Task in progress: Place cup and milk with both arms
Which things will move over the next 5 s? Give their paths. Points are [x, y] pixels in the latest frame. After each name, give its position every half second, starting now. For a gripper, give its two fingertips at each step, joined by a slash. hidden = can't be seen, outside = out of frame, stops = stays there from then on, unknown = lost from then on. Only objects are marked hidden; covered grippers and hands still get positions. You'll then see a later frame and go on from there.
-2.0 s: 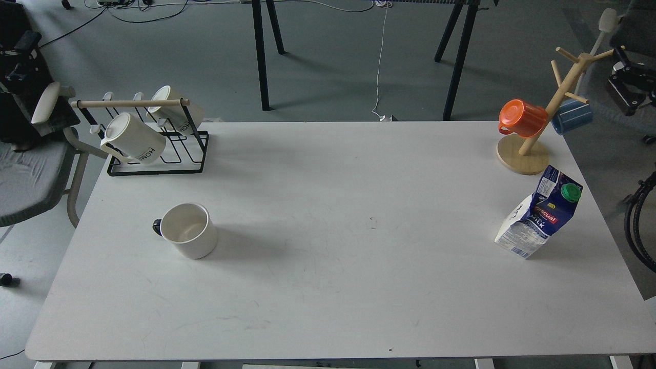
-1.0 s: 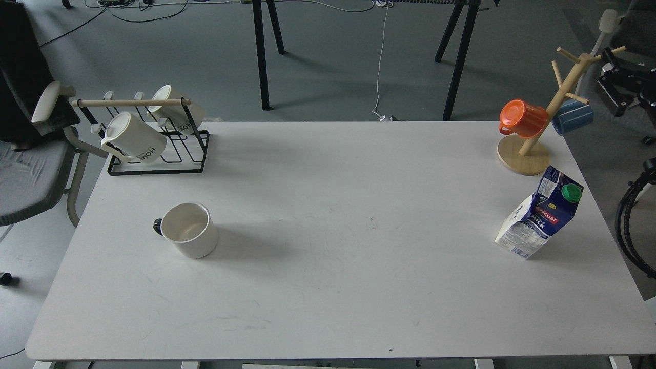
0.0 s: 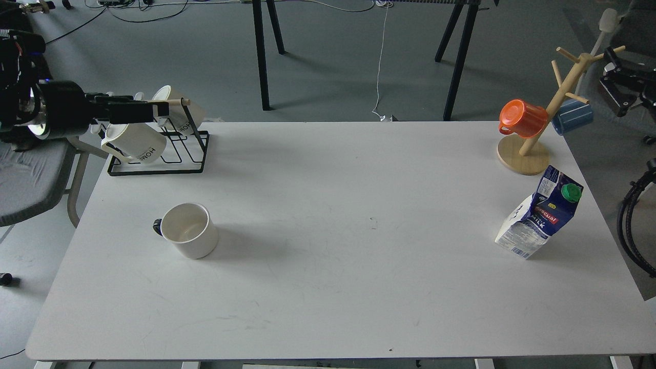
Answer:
white mug with black handle: [189, 231] [189, 231] [189, 231] [189, 231] [189, 231] [189, 231] [200, 225] [222, 206] [283, 179] [312, 214] [337, 242]
robot's left gripper: [165, 114]/[132, 108] [179, 205]/[148, 189] [185, 211]/[155, 197] [184, 214]/[154, 202] [186, 217]/[161, 206] [189, 217]/[175, 211] [184, 208]/[183, 207] [187, 185]/[185, 184] [293, 171]/[292, 169] [329, 210]/[327, 208] [330, 223]/[326, 218]
robot's right gripper: outside/[608, 52] outside/[605, 70] outside/[605, 78] outside/[606, 77] outside/[607, 77] outside/[611, 80] outside/[610, 82] outside/[610, 83] outside/[633, 75] stops

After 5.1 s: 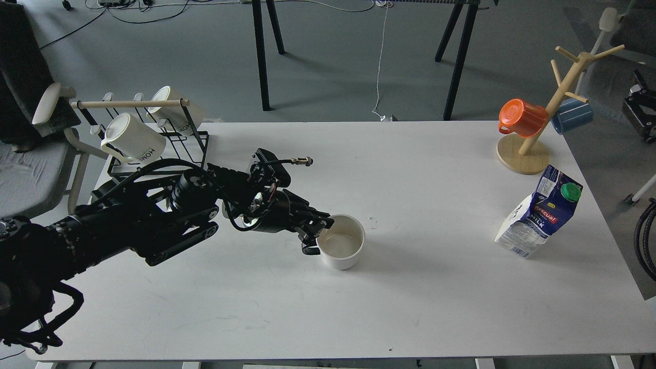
robot's left gripper: [329, 223]/[325, 217] [335, 199]/[313, 189] [234, 58]/[229, 87] [133, 21]/[149, 60] [140, 37]/[156, 75] [142, 47]/[157, 84] [143, 53]/[158, 89] [144, 58]/[157, 94] [144, 65]/[158, 100] stops
robot's right gripper: outside/[635, 74] outside/[639, 54] outside outside/[637, 221] [615, 284]/[570, 286] [572, 272]/[530, 267] [572, 244]/[527, 238] [549, 231]/[506, 226] [542, 228]/[500, 223] [549, 224]/[507, 218] [539, 219]/[512, 216]

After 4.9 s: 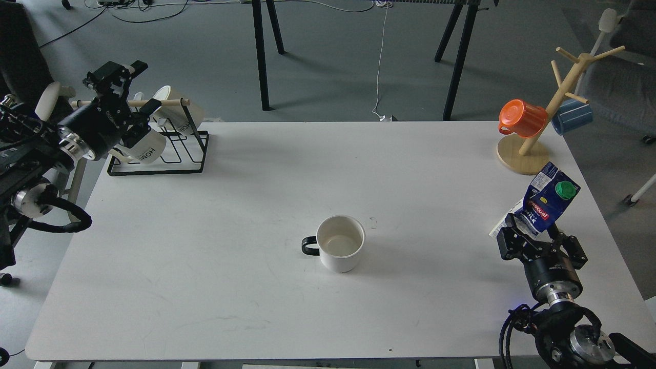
blue and white milk carton: [536, 207] [529, 200] [526, 199] [524, 200] [520, 201] [511, 191] [460, 193] [415, 204] [402, 212] [398, 221] [398, 223]
robot's left gripper: [146, 70]/[159, 105] [145, 71]/[157, 106] [141, 72]/[154, 107] [141, 72]/[154, 108] [138, 74]/[151, 109] stops
robot's right gripper: [540, 220]/[513, 216] [536, 217]/[513, 215] [531, 216]/[514, 215] [528, 217]/[513, 217] [523, 219]/[509, 219] [517, 210]/[504, 211] [465, 198]/[452, 202] [419, 222]/[406, 227] [406, 229]/[394, 235] [407, 237]/[392, 243] [411, 237]/[387, 248]

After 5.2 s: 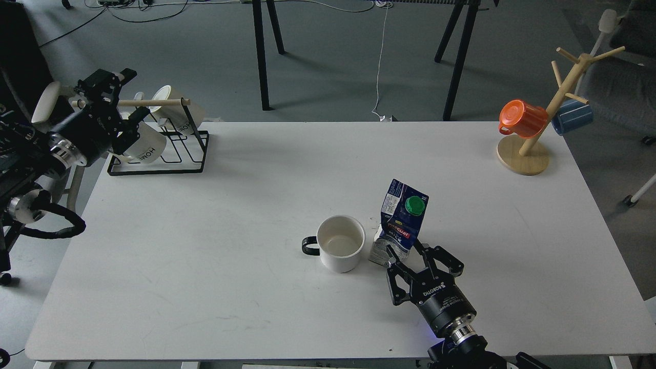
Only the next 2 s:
robot's left gripper: [135, 77]/[148, 112] [136, 78]/[149, 113] [136, 79]/[149, 114] [134, 85]/[147, 120] [109, 72]/[127, 108]
robot's right gripper: [421, 240]/[382, 258] [424, 250]/[385, 268] [473, 286]/[433, 309] outside/[612, 191] outside/[596, 94]

